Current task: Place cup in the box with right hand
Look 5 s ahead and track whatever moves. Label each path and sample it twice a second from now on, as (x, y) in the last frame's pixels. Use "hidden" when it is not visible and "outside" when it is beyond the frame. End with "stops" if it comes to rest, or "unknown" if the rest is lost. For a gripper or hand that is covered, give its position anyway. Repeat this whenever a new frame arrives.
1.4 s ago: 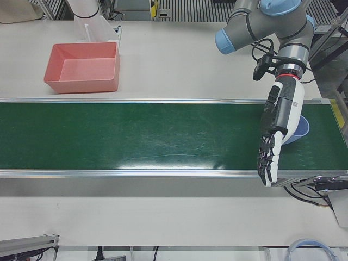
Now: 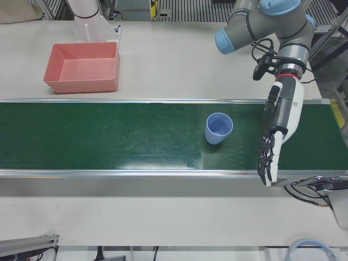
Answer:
blue plastic cup: (219, 128) (193, 128) (167, 128) (142, 128) (117, 128) (93, 127) (68, 127) (45, 127) (22, 127) hidden hidden

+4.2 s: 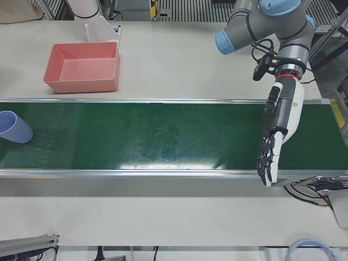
blue plastic cup: (13, 127) hidden hidden hidden hidden hidden hidden hidden (36, 38) (53, 46) (70, 54)

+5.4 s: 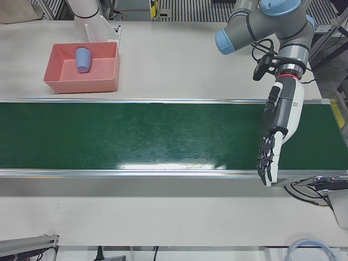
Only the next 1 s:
blue plastic cup: (83, 60) (90, 60) (96, 61)

